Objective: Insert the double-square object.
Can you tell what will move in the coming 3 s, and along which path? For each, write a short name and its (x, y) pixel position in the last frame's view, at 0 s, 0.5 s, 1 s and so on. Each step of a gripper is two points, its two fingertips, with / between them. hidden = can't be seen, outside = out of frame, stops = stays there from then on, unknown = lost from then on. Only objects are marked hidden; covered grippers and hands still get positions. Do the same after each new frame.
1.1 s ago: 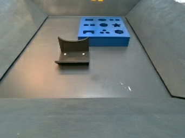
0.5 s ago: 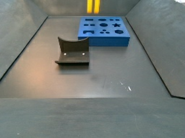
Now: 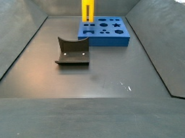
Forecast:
yellow double-square peg: (88, 8) (87, 10) (88, 10) (90, 11) (90, 11) (89, 14) (89, 18)
robot gripper: outside outside outside outside outside (82, 7)/(96, 7) (82, 11)/(96, 11)

